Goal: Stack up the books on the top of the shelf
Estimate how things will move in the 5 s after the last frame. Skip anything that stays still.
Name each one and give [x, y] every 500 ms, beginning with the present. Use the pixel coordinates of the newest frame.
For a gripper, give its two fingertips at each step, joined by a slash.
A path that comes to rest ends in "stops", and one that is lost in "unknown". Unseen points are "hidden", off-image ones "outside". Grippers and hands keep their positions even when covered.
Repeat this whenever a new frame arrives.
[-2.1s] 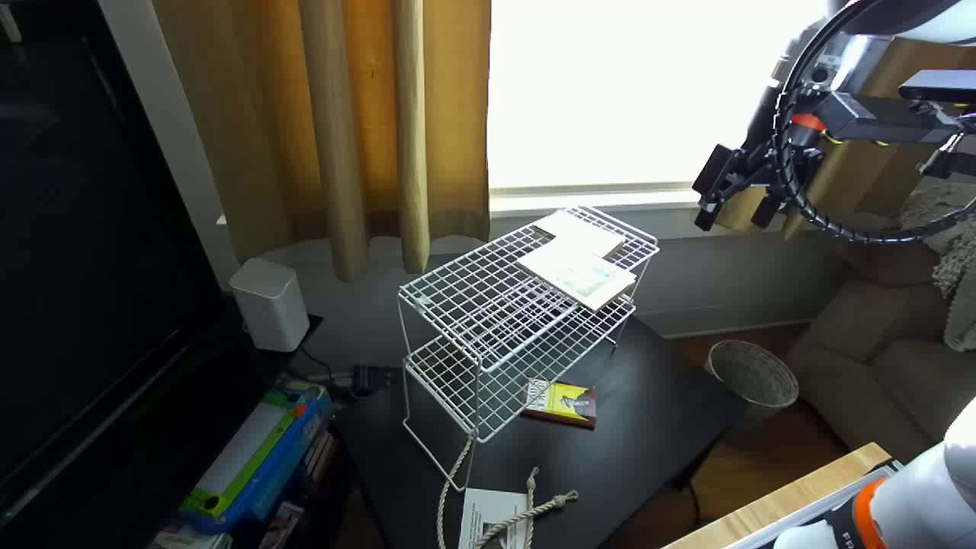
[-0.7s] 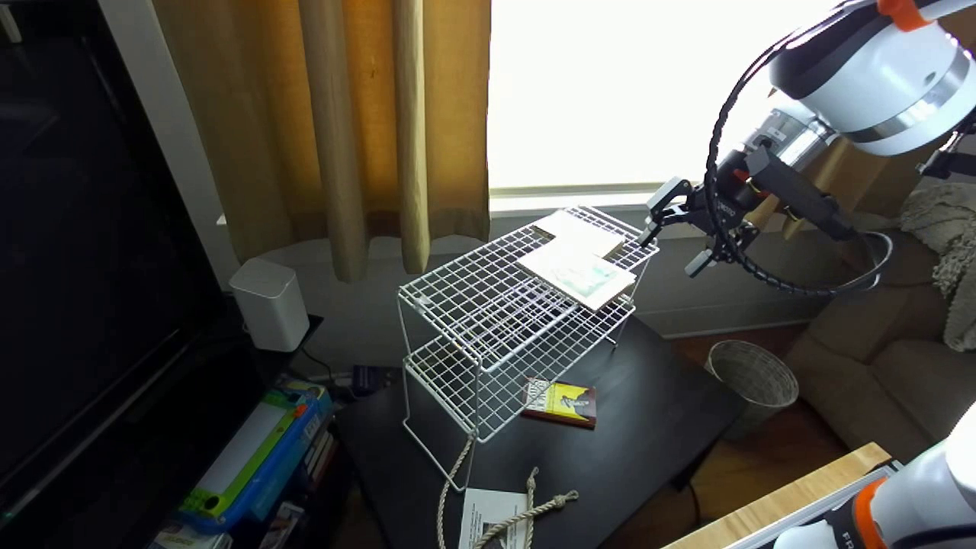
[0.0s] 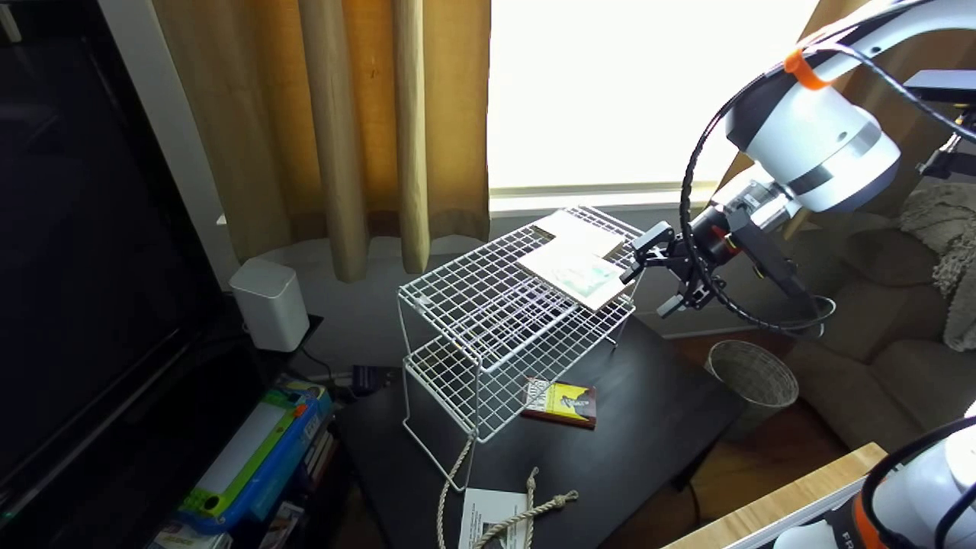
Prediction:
gripper: [659, 314]/[624, 284] [656, 319]/[622, 290] [645, 317]/[618, 279] [632, 321]/[612, 280] [616, 315]/[602, 274] [601, 311]/[592, 280] [592, 298]/[589, 287] [593, 300]/[589, 285] [595, 300]/[590, 284] [595, 297]/[591, 285] [602, 301]/[595, 278]

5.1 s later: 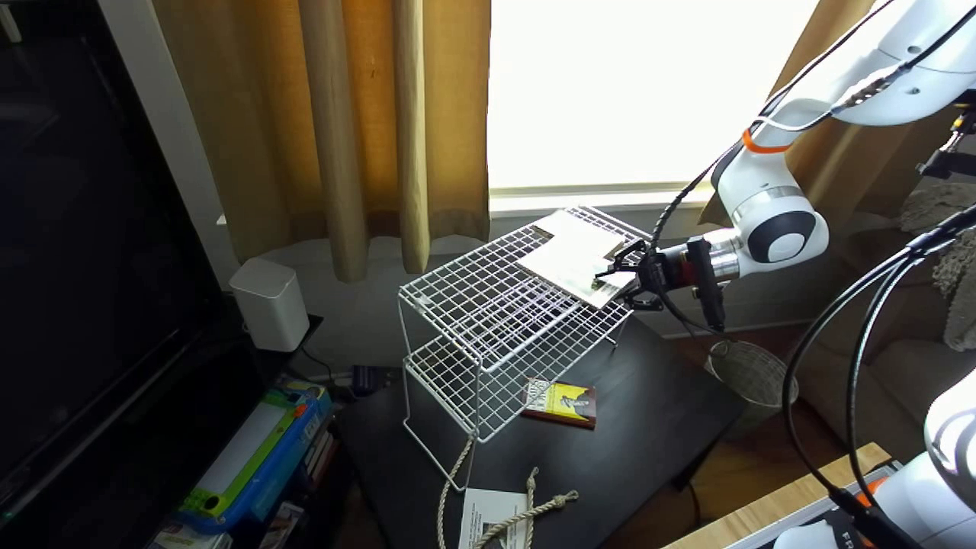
white book with pale blue cover art: [578, 271] [578, 267] [577, 257] [580, 240] [589, 226] [600, 217] [601, 215] [599, 214] [593, 216] [586, 221] [584, 225]
gripper: [603, 300]/[596, 278] [602, 287]/[600, 282] [606, 277]/[604, 272] [608, 253]/[606, 247] [618, 236]/[617, 231] [633, 229]/[631, 224] [632, 225]/[630, 221] [631, 225]/[629, 221] [622, 224]/[620, 220] [610, 232]/[608, 228] [612, 237]/[609, 233]

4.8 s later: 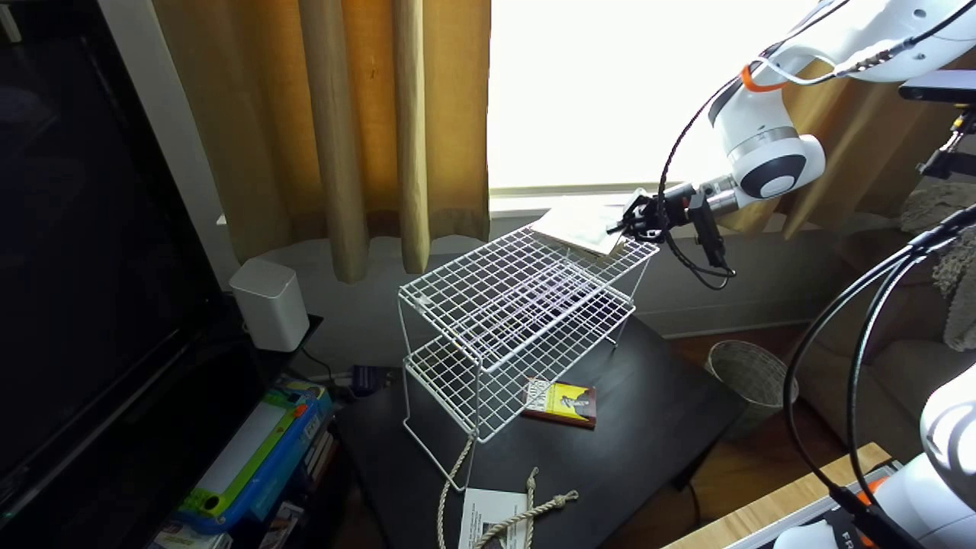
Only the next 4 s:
gripper: [610, 237]/[608, 233] [611, 236]/[609, 233] [612, 242]/[610, 238] [626, 255]/[612, 235] [639, 256]/[615, 228] [653, 240]/[622, 219] [655, 204]/[620, 194] [657, 180]/[619, 184] unknown

